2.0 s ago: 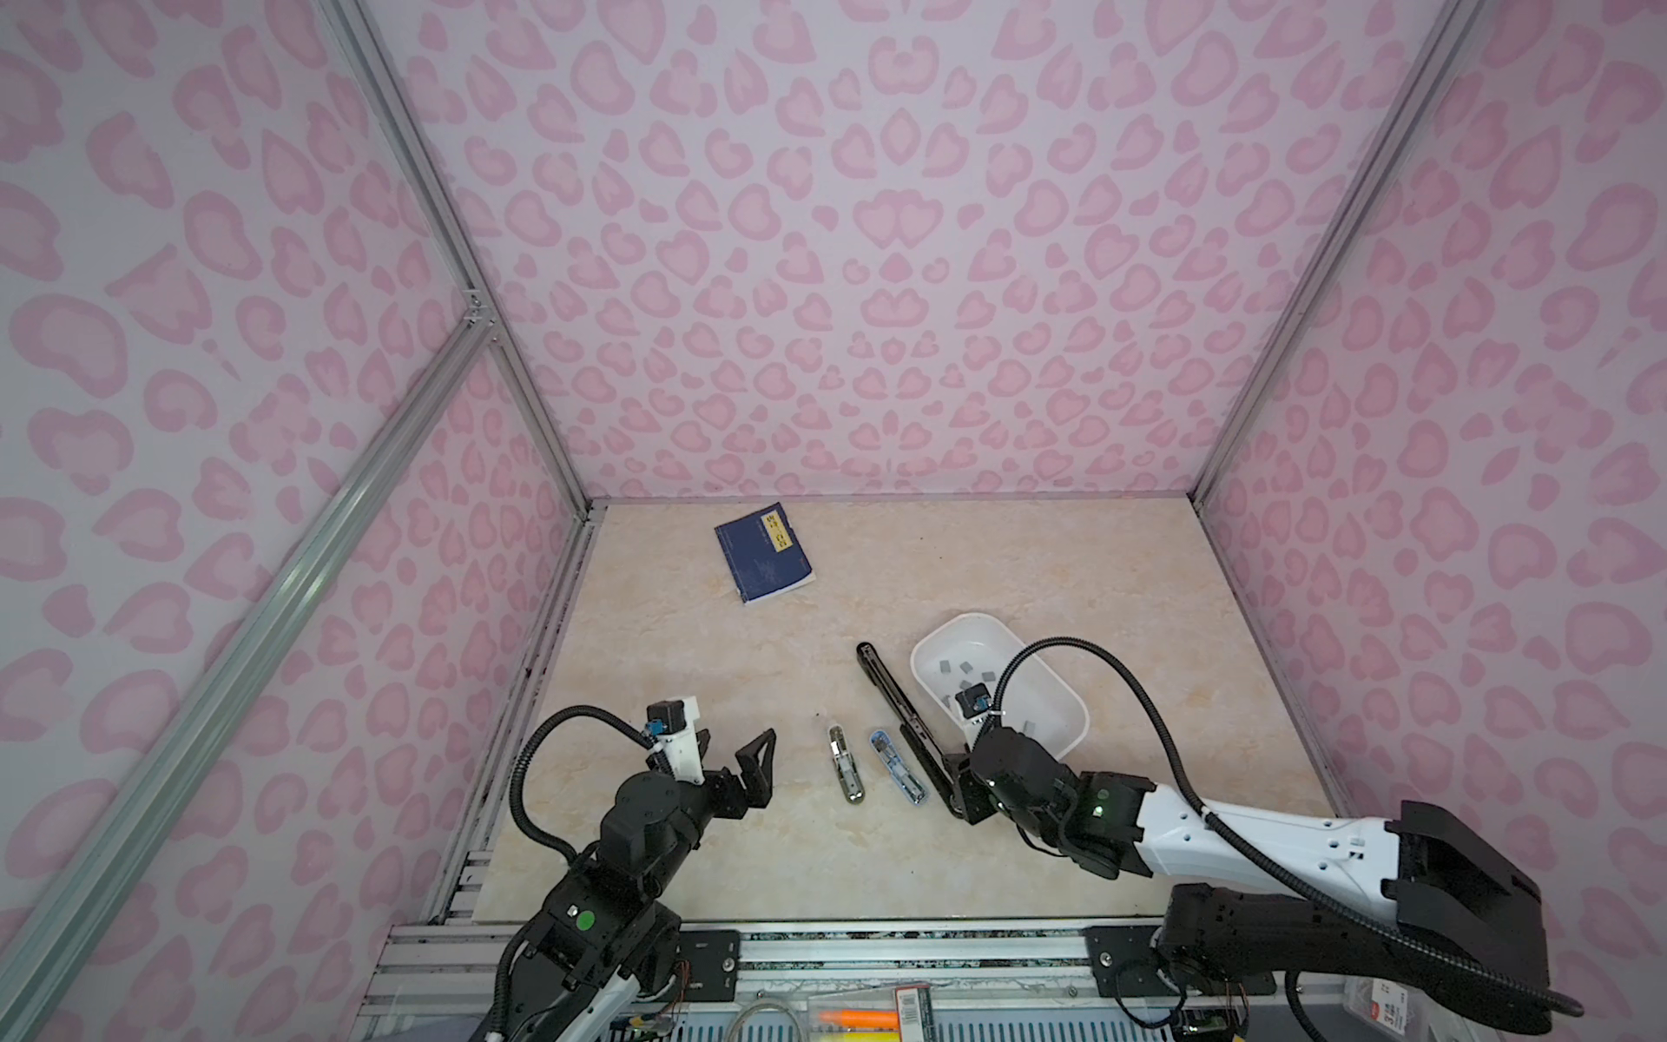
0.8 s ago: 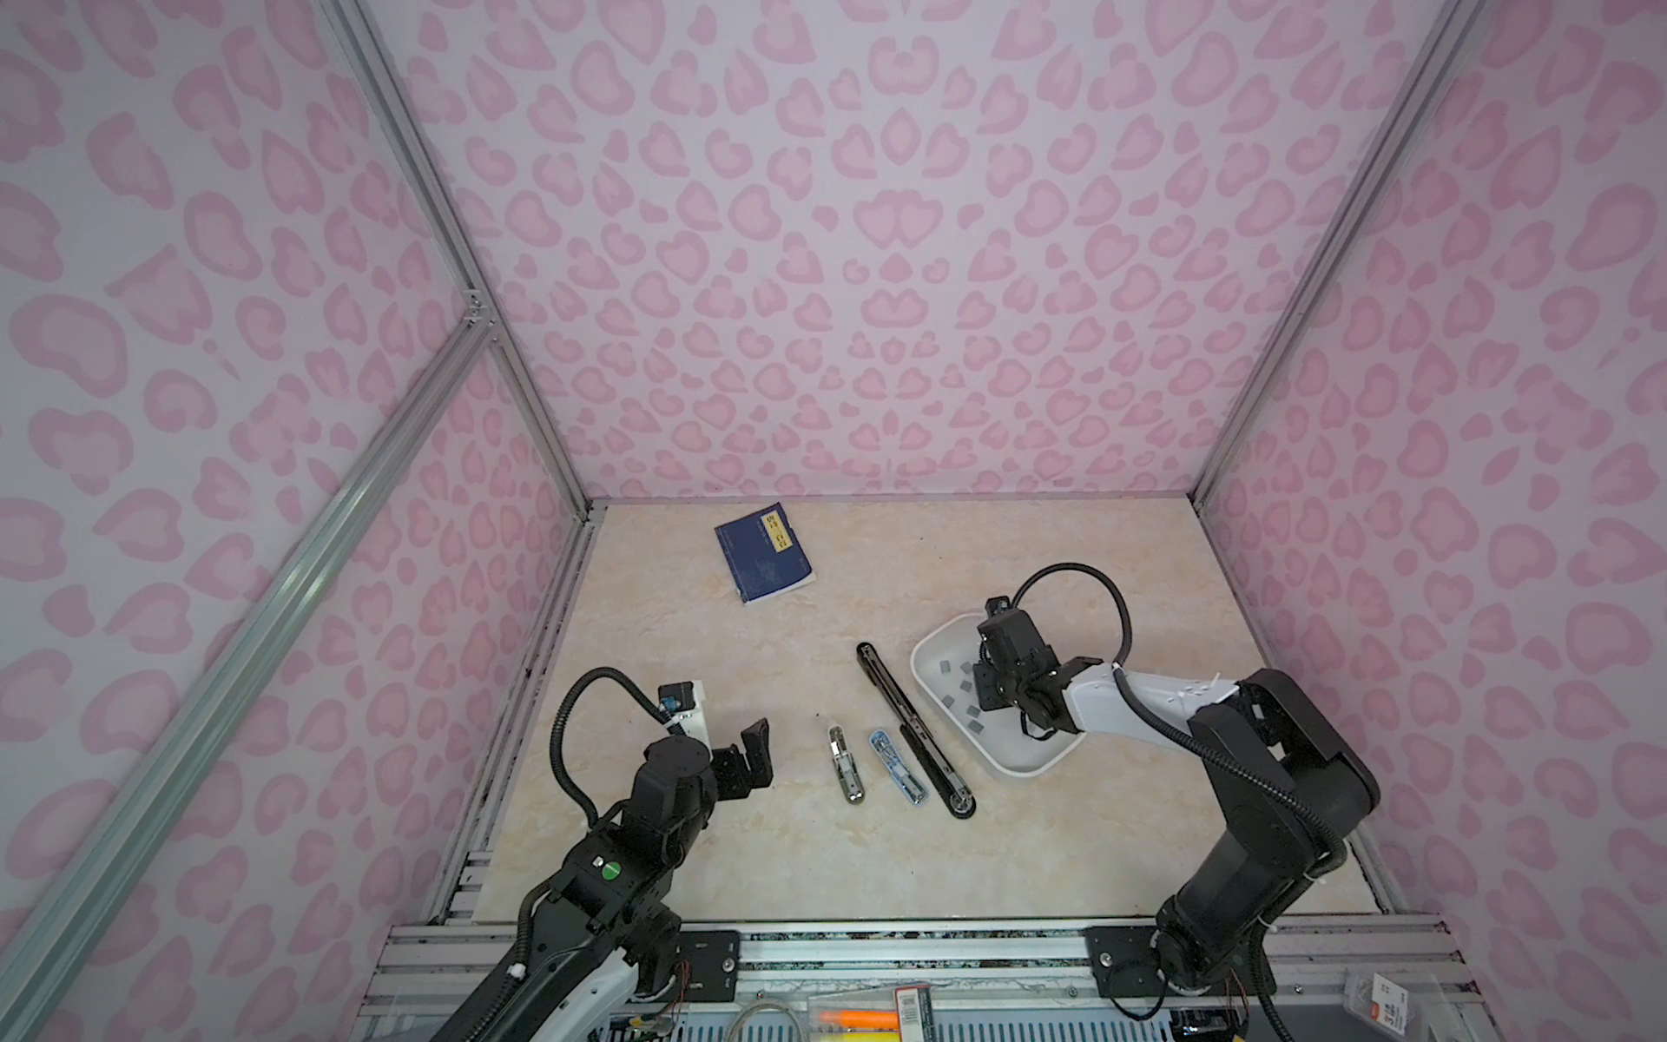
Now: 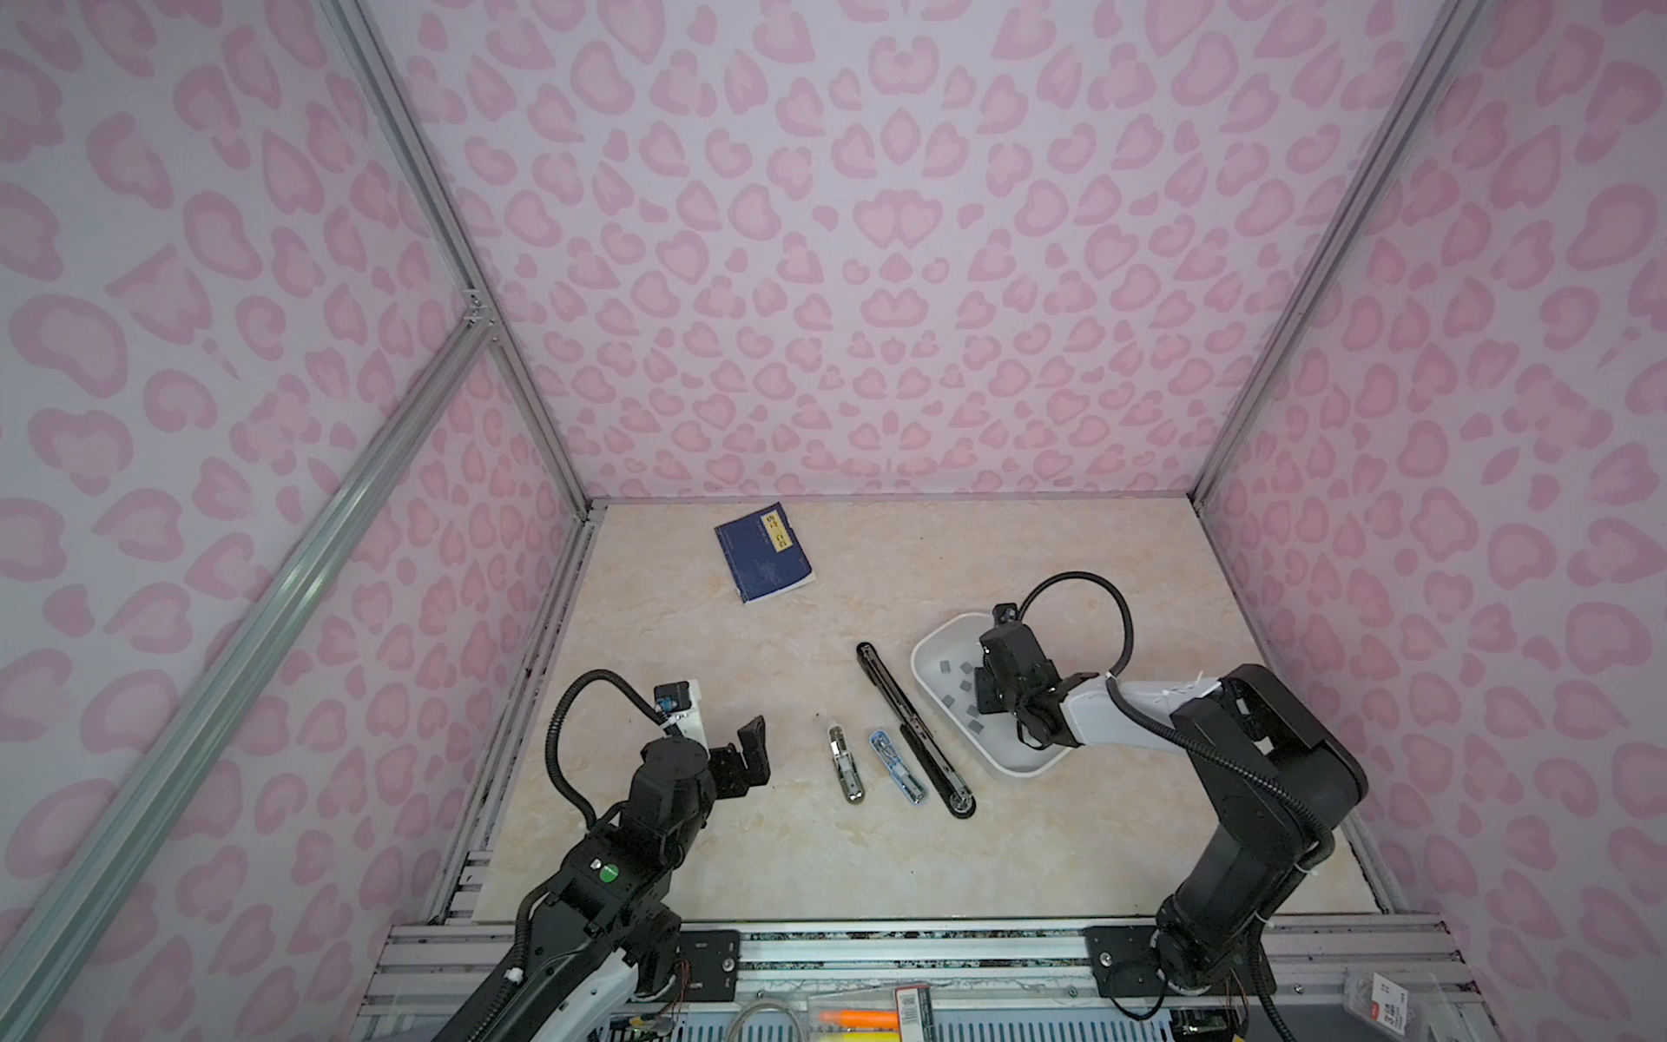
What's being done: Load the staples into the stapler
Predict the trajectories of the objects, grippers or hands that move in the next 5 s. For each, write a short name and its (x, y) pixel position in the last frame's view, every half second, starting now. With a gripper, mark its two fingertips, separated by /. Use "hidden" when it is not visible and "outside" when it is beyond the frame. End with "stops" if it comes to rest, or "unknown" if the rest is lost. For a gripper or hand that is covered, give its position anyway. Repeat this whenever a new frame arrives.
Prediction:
robot's left gripper: (694, 729)/(761, 721) (694, 727)/(760, 718) (694, 726)/(761, 718) (694, 727)/(761, 718) (694, 727)/(761, 718) (694, 727)/(761, 718) (694, 726)/(761, 718) (694, 726)/(761, 717) (697, 728)/(763, 720) (700, 727)/(764, 720) (706, 669)/(775, 660)

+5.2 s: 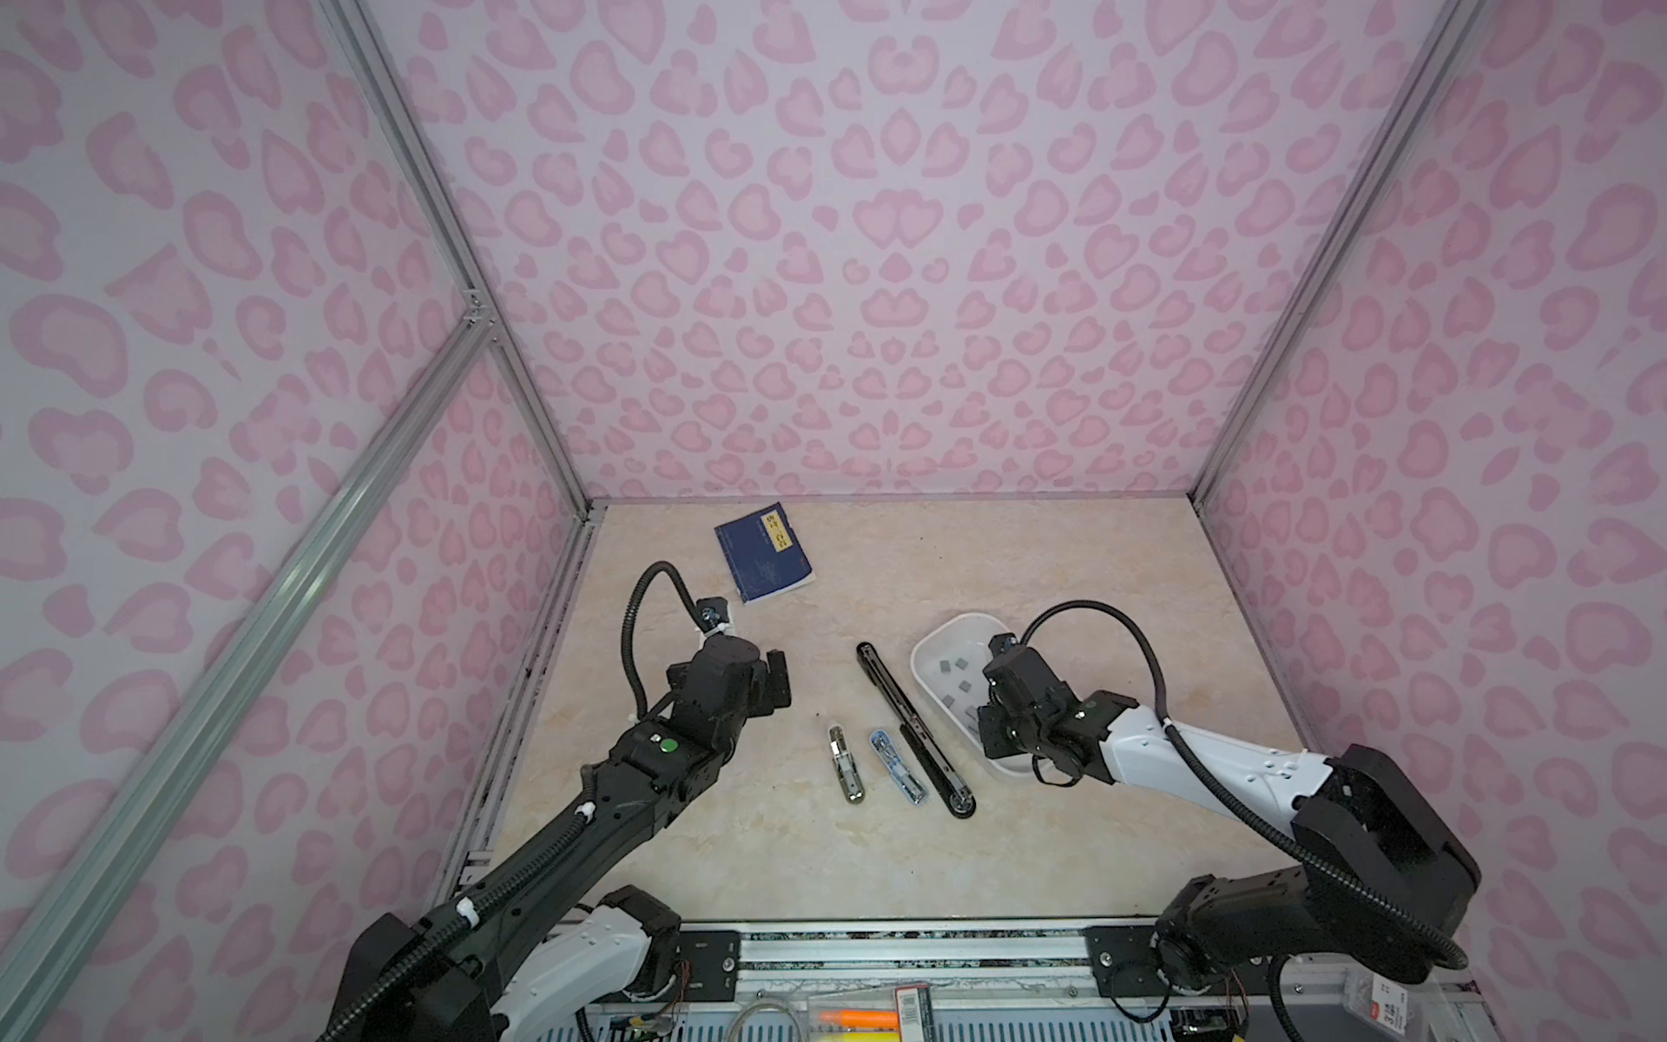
robot's left gripper: (706, 662)/(775, 654) (699, 662)/(768, 653) (691, 673)/(761, 665) (688, 702)/(756, 693) (688, 699)/(756, 690) (687, 698)/(756, 689) (687, 698)/(756, 689) (687, 698)/(756, 689) (687, 699)/(755, 690) (688, 698)/(756, 687) (705, 728)/(769, 720)
robot's right gripper: (988, 721)/(997, 720) (973, 769)/(980, 767) (977, 713)/(993, 711) (971, 668)/(994, 661) (960, 673)/(977, 667) (959, 677)/(973, 671) (963, 676)/(971, 673) (966, 678)/(975, 674) (967, 679)/(975, 676) (973, 669)/(979, 667) (949, 684)/(953, 682)

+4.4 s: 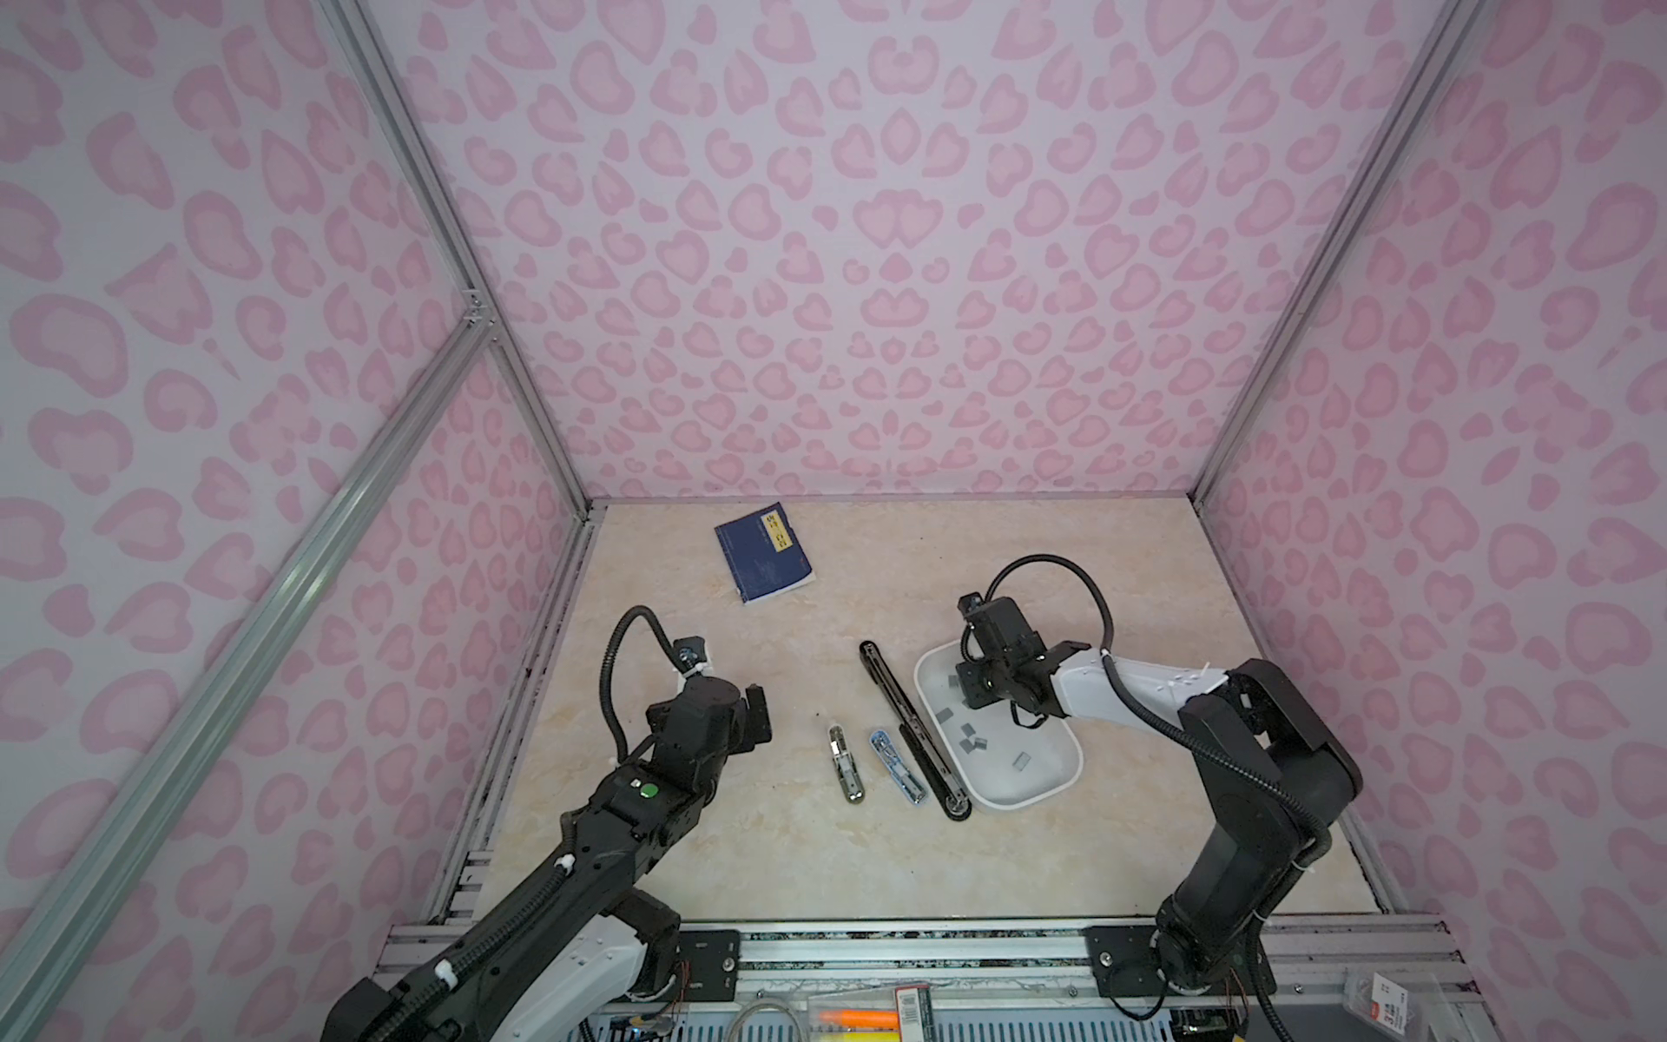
robot's left gripper: (686, 700)/(755, 689) (706, 724)/(770, 717) (696, 752)/(759, 741) (698, 756)/(761, 745) stops
robot's right gripper: (972, 674)/(977, 672) (953, 679)/(958, 676) (926, 734)/(931, 732) (910, 760)/(914, 757) (899, 770)/(903, 768) (902, 771)/(906, 769) stops

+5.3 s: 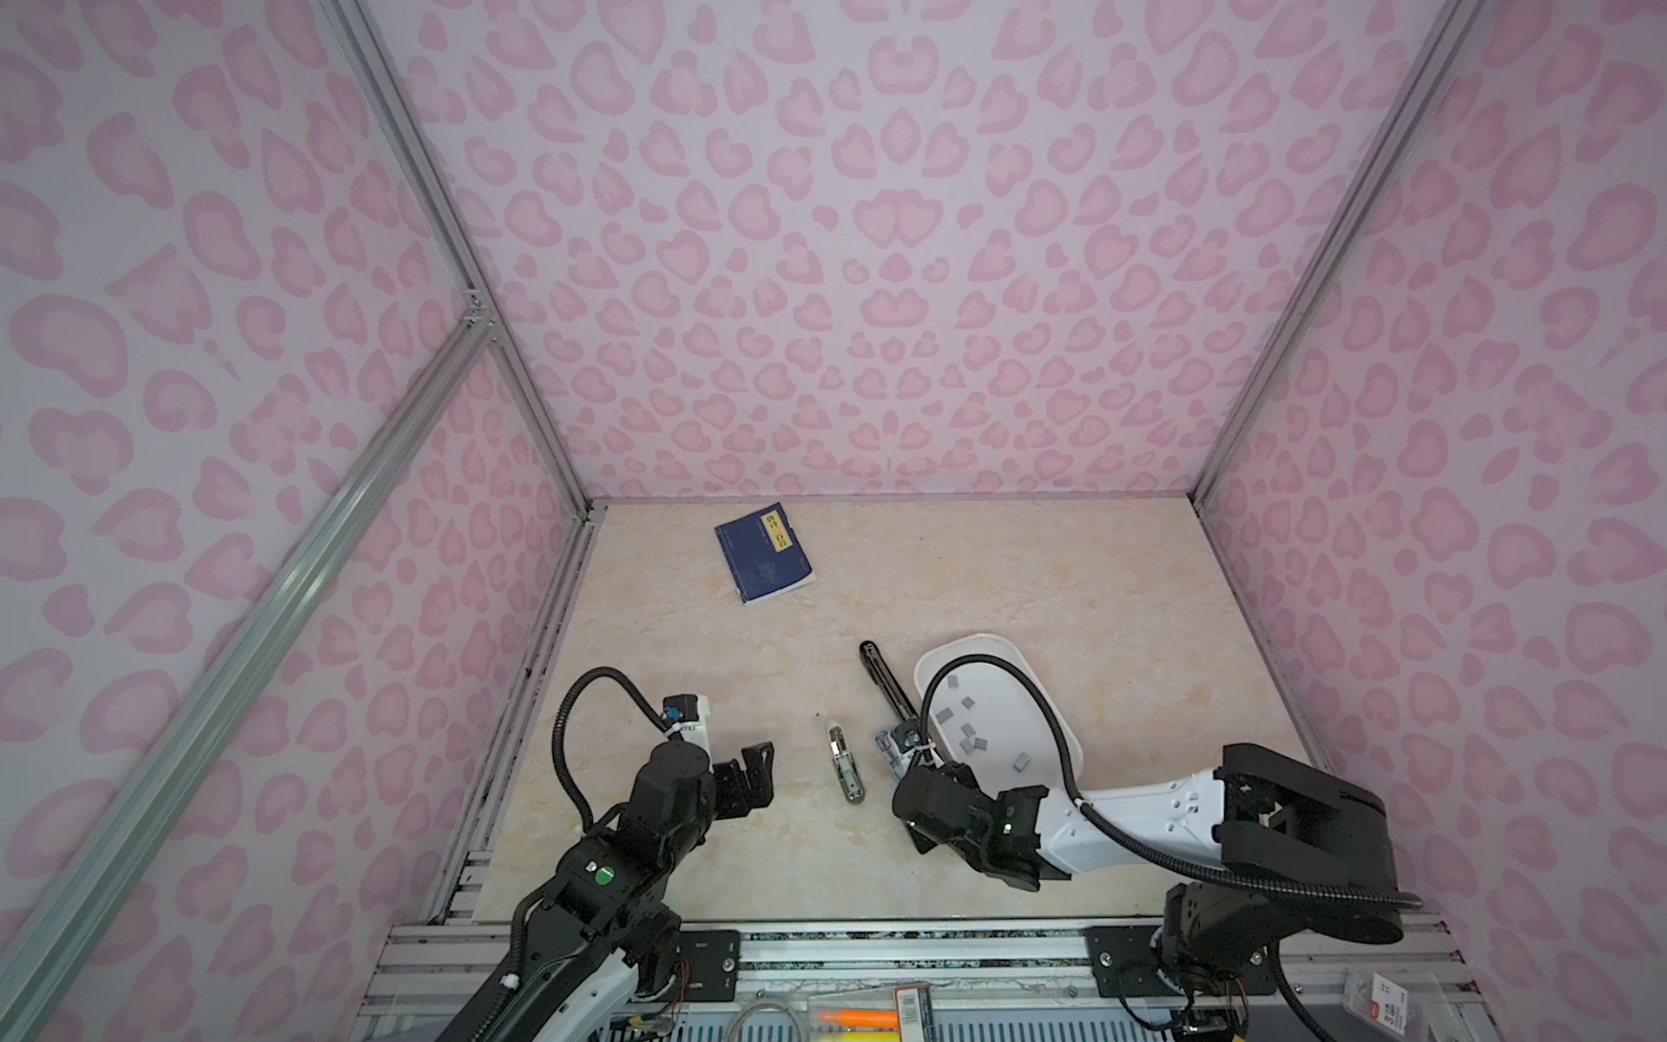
robot's right gripper: (910, 785)/(914, 783) (907, 794)/(922, 784) (909, 763)/(928, 752) (962, 690)/(979, 686) (962, 689)/(980, 683) (959, 698)/(975, 691) (961, 705)/(978, 698) (961, 697)/(974, 692) (974, 694)/(984, 691) stops

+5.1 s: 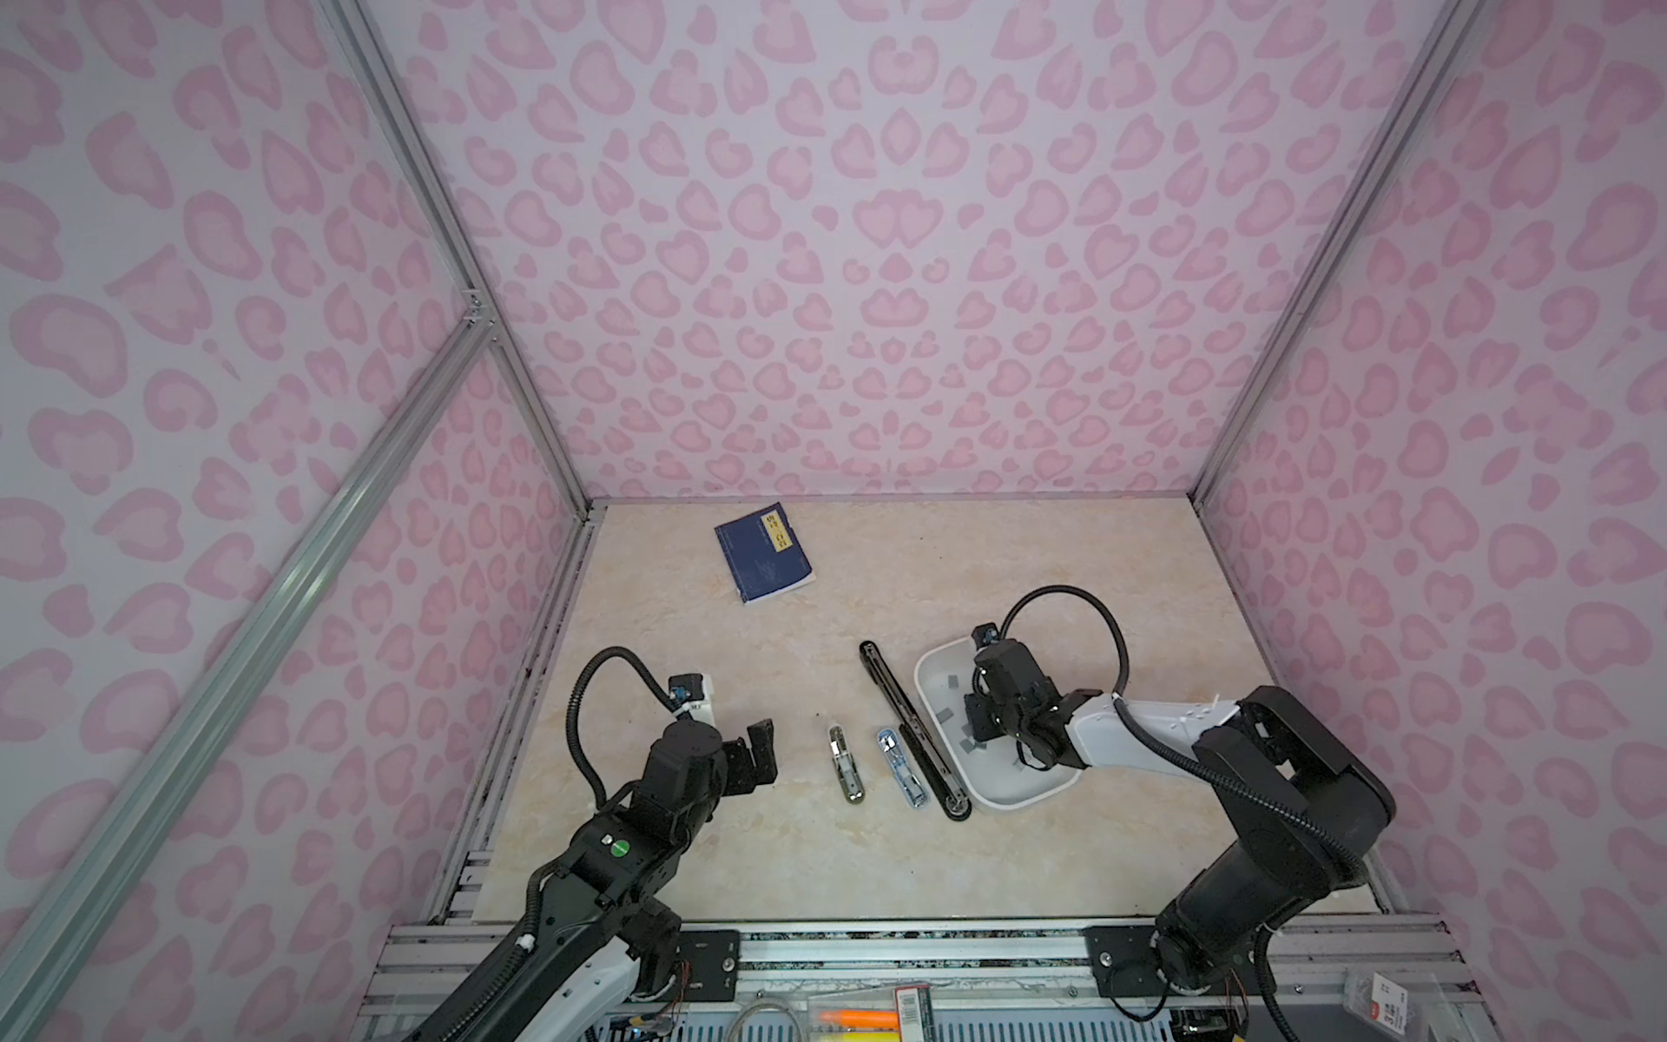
robot's right gripper: (977, 699)/(985, 697) (979, 695)/(985, 693) (964, 686)/(969, 685) (922, 709)/(927, 707) (869, 740)/(873, 738) (847, 760)/(852, 758) (845, 769)/(850, 767) stops

